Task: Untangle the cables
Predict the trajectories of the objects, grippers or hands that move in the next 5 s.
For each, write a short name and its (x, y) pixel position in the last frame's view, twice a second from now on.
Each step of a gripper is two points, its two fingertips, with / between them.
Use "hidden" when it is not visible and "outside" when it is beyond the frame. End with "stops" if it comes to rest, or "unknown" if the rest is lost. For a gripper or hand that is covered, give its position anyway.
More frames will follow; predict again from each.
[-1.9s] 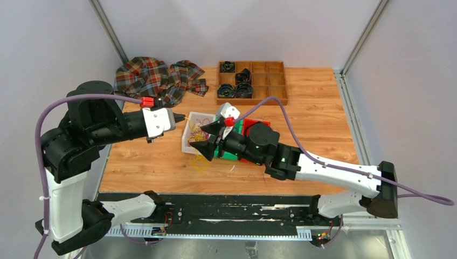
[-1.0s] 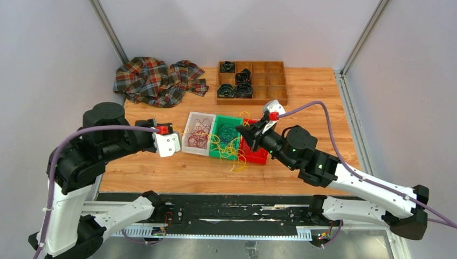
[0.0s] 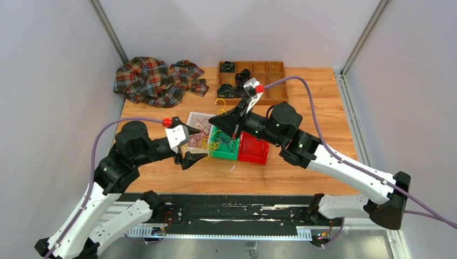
yellow cable: (214, 134) (223, 145) (212, 149) (203, 152) (200, 149) (196, 148) (195, 144) (199, 137) (184, 125) (151, 109) (137, 108)
yellow cable: (213, 145) (233, 159) (220, 161) (209, 162) (203, 160) (197, 157) (196, 154) (208, 153) (220, 156) (223, 160) (201, 170)
robot's left gripper: (201, 132)/(209, 153) (212, 132)/(216, 146) (217, 145)/(217, 145) (214, 141)/(214, 141) (213, 135)/(213, 135) (213, 133)/(213, 133) (214, 128)/(214, 128) (209, 123)/(209, 123) (183, 101)/(183, 101) (135, 68)/(135, 68) (88, 21)/(88, 21)
robot's right gripper: (209, 120)/(209, 120) (193, 124)/(193, 123) (190, 124)/(191, 122) (214, 143)/(220, 131) (202, 151)/(211, 137) (198, 141)/(206, 130) (188, 143)/(196, 134) (203, 141)/(203, 141) (224, 150)/(224, 150) (227, 162)/(228, 162) (224, 169)/(229, 168)

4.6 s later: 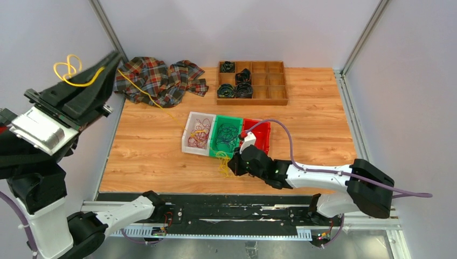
yellow cable: (144, 105) (134, 109) (127, 113) (149, 117) (170, 121) (191, 125) (205, 131) (218, 137) (230, 143) (225, 146) (224, 149)
yellow cable: (225, 163) (191, 173) (164, 181) (179, 179) (194, 176) (209, 174) (219, 173) (230, 171) (239, 171) stops
robot's left gripper: (122, 51)/(122, 51) (100, 33)/(100, 33) (129, 47)/(129, 47) (136, 56)/(136, 56) (150, 67)/(150, 67) (171, 86)/(171, 86) (158, 111)/(158, 111) (162, 132)/(165, 136) (177, 132)/(188, 157) (202, 134)/(206, 151) (207, 145)/(208, 149)
robot's right gripper: (228, 163)/(228, 163) (220, 167)/(228, 162) (195, 157)/(204, 144) (166, 164)/(173, 147) (174, 150)/(174, 149) (204, 146)/(204, 145) (238, 130)/(238, 130) (258, 120)/(258, 119) (235, 130)/(235, 130) (227, 136)/(227, 136) (223, 141)/(223, 141)

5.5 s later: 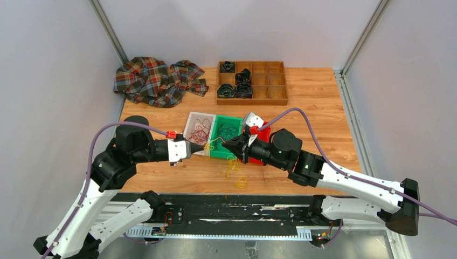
yellow cable: (222, 152) (218, 157) (216, 157) (214, 157) (214, 157) (215, 154) (221, 141) (236, 124) (228, 114) (209, 108) (193, 101)
yellow cable: (236, 174) (235, 177) (232, 179) (228, 182) (227, 184) (229, 185) (231, 182) (235, 179) (236, 178) (236, 178) (236, 182)
robot's left gripper: (205, 148)/(205, 148) (204, 151)/(204, 151) (203, 149)/(203, 149) (204, 149)/(204, 149) (204, 153)/(204, 153) (201, 147)/(201, 147) (198, 133)/(198, 133) (220, 67)/(220, 67) (231, 60)/(231, 60) (198, 57)/(198, 57) (183, 48)/(183, 48)
robot's right gripper: (222, 144)/(222, 143) (213, 146)/(217, 136) (211, 157)/(212, 151) (209, 154)/(209, 153) (206, 154)/(206, 153) (213, 151)/(213, 150) (240, 140)/(240, 139) (256, 134)/(256, 133) (262, 140)/(262, 140) (260, 144)/(261, 144) (231, 170)/(239, 157)

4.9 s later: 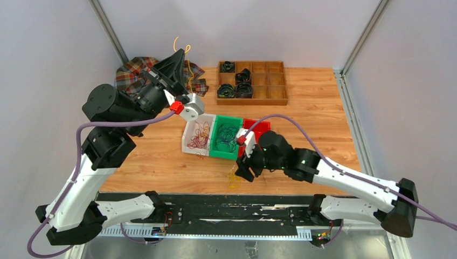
yellow cable: (194, 103) (186, 92) (178, 80) (173, 77) (172, 78) (172, 82) (173, 84) (174, 84) (173, 84) (171, 82) (163, 81)
robot's left gripper: (184, 51)/(184, 51) (174, 39)/(174, 39) (154, 20)/(154, 20) (138, 9)/(138, 9) (156, 25)/(156, 25) (158, 30)/(158, 30) (157, 31)/(157, 31) (156, 31)/(156, 31) (155, 31)/(155, 31) (151, 30)/(151, 30) (140, 26)/(140, 26)
robot's right gripper: (236, 172)/(242, 160) (204, 133)/(213, 120) (191, 131)/(198, 123) (195, 136)/(203, 126) (196, 132)/(203, 119) (207, 122)/(213, 109) (202, 131)/(204, 117) (196, 130)/(196, 125) (195, 136)/(195, 126) (194, 130)/(194, 129) (199, 138)/(203, 126)

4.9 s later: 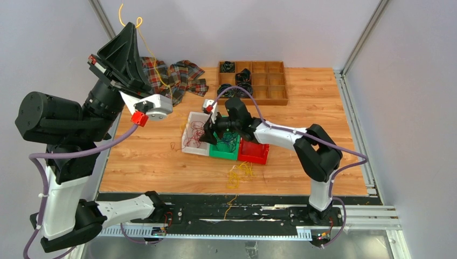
yellow cable: (163, 81) (167, 82) (169, 83) (168, 83) (158, 76) (148, 69) (115, 57) (91, 80) (144, 67) (130, 99) (170, 80)
robot's left gripper: (138, 24)/(138, 24) (148, 28)/(148, 28) (149, 29)/(149, 29) (149, 29)/(149, 29) (147, 25)/(147, 25) outside outside outside (88, 20)/(88, 20) (112, 33)/(112, 33) (136, 45)/(136, 45)
robot's right gripper: (199, 140)/(203, 128) (195, 137)/(195, 122) (193, 137)/(192, 123) (192, 131)/(192, 130) (193, 127)/(193, 127) (206, 130)/(206, 130) (208, 128)/(208, 127) (205, 121)/(205, 121) (205, 115)/(205, 114) (201, 126)/(205, 118) (202, 124)/(208, 110)

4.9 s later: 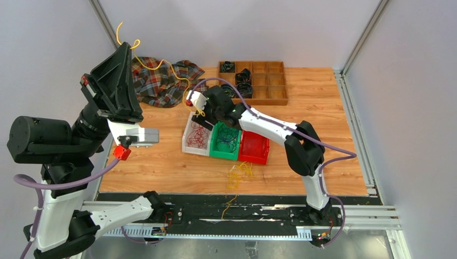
yellow cable: (170, 77) (166, 105) (198, 115) (232, 124) (259, 130) (252, 114) (261, 131) (258, 136) (258, 139) (261, 140) (261, 140)
robot's left gripper: (133, 43)/(133, 43) (162, 56)/(162, 56) (218, 67)/(218, 67) (264, 83)/(264, 83) (263, 95)/(263, 95) (264, 80)/(264, 80) (258, 115)/(258, 115) (249, 136)/(249, 136) (240, 137)/(240, 137) (254, 133)/(254, 133) (253, 142)/(253, 142)
robot's right gripper: (201, 124)/(207, 110) (207, 117)/(214, 103) (259, 96)/(274, 90) (277, 104)/(293, 103) (282, 105)/(298, 105) (282, 106)/(297, 107) (282, 106)/(297, 107) (284, 109)/(297, 110) (279, 115)/(288, 117) (281, 124)/(281, 124) (283, 124)/(289, 126)

